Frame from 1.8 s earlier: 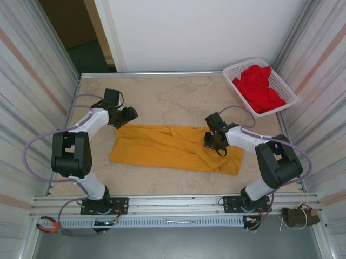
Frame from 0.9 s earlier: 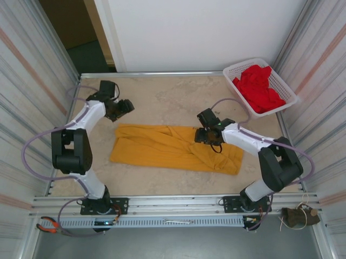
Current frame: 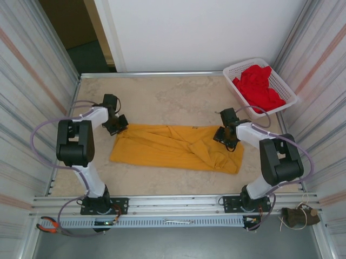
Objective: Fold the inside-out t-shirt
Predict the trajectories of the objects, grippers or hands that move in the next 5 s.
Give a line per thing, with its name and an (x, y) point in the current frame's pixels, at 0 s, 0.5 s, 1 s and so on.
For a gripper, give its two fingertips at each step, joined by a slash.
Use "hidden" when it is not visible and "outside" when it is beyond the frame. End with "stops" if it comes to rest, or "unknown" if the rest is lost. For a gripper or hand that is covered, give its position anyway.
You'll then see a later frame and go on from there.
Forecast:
orange t-shirt: (177, 147) (172, 140) (172, 140) (172, 140) (172, 140) (170, 140) (172, 141) (174, 142) (164, 142) (152, 142) (147, 141)
robot's left gripper: (124, 130)/(124, 130) (110, 127)/(119, 121) (140, 114)/(152, 110) (185, 129)/(196, 127) (184, 136)/(196, 134) (180, 133)/(191, 130) (148, 134)/(159, 130) (147, 124)/(159, 120) (127, 119)/(137, 111) (119, 120)/(128, 111) (106, 119)/(114, 109)
robot's right gripper: (218, 139)/(226, 143) (215, 125)/(224, 130) (232, 130)/(244, 141) (228, 135)/(238, 146) (217, 130)/(226, 139) (220, 133)/(220, 134) (234, 133)/(234, 133) (216, 124)/(217, 124) (183, 126)/(184, 126) (153, 122)/(154, 122) (125, 127)/(140, 127)

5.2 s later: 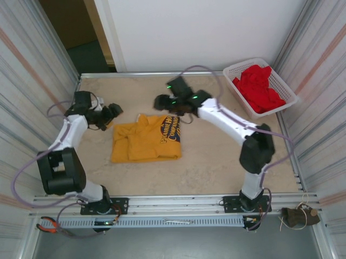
orange t-shirt: (147, 140) (148, 140) (155, 140) (161, 141) (166, 143) (166, 139) (164, 133) (161, 127) (150, 127) (160, 131) (168, 135)
robot's left gripper: (114, 122)/(123, 113) (125, 152)/(136, 144) (136, 148)/(136, 148) (151, 139)/(151, 139) (151, 128)/(151, 128) (149, 130)/(149, 130) (148, 129)/(148, 129) (135, 123)/(135, 123) (123, 119)/(132, 115) (128, 129)/(138, 125) (135, 132)/(145, 128)
robot's right gripper: (156, 107)/(170, 110) (173, 121)/(184, 125) (177, 123)/(177, 123) (204, 147)/(204, 148) (206, 132)/(217, 140) (180, 121)/(190, 125) (182, 121)/(182, 121) (171, 101)/(171, 101) (180, 108)/(190, 112) (177, 133)/(179, 133) (190, 160)/(197, 162)

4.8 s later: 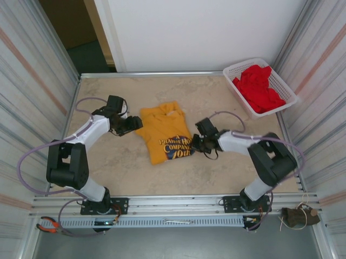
orange t-shirt: (165, 133) (172, 138) (175, 140) (175, 140) (176, 137) (179, 130) (180, 128) (181, 128) (181, 132) (181, 136) (181, 139)
robot's left gripper: (131, 131)/(141, 127) (141, 132)/(150, 128) (149, 128)/(158, 124) (153, 129)/(158, 128) (157, 117)/(158, 117) (158, 112)/(158, 112) (152, 109)/(160, 105) (163, 133)/(172, 130) (159, 128)/(170, 125) (151, 125)/(164, 125) (160, 121)/(171, 120)
robot's right gripper: (192, 147)/(192, 147) (202, 140)/(212, 145) (195, 126)/(205, 130) (195, 128)/(195, 128) (199, 120)/(199, 120) (199, 109)/(199, 109) (197, 106)/(203, 109) (191, 129)/(196, 131) (197, 122)/(208, 127) (197, 123)/(210, 128) (194, 120)/(203, 124)

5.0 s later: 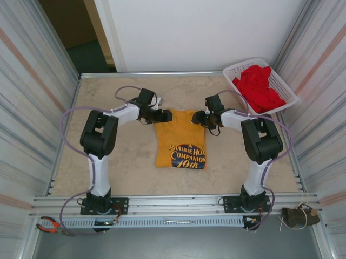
orange t-shirt: (181, 139) (182, 139) (180, 105) (179, 105) (179, 130) (177, 129) (175, 128) (176, 127) (177, 127) (177, 127) (165, 121)
robot's left gripper: (160, 121)/(171, 120) (172, 122)/(172, 122) (167, 92)/(168, 92) (167, 91)/(168, 91) (164, 120)/(164, 120) (160, 120)/(162, 120) (156, 105)/(165, 104) (160, 124)/(169, 122) (153, 114)/(165, 112) (154, 132)/(167, 129) (158, 125)/(159, 125)
robot's right gripper: (194, 120)/(202, 124) (195, 121)/(195, 122) (194, 91)/(195, 91) (198, 95)/(198, 95) (198, 121)/(198, 121) (191, 116)/(196, 118) (192, 107)/(192, 107) (192, 124)/(192, 124) (198, 110)/(204, 113) (209, 117)/(219, 122) (218, 120)/(229, 125)

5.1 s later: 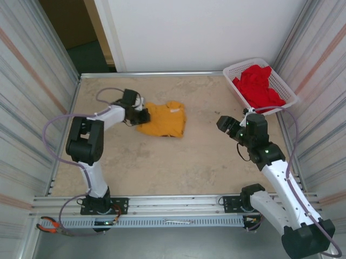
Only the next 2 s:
orange t-shirt: (162, 120) (125, 110) stops
robot's left gripper: (148, 120)/(149, 120) (102, 108)/(118, 104) (99, 120)/(118, 118) (103, 124)/(121, 124) (103, 122)/(121, 122)
robot's right gripper: (220, 120)/(231, 126) (230, 118)/(246, 128) (241, 125)/(260, 133) (238, 123)/(256, 127) (234, 120)/(252, 123)

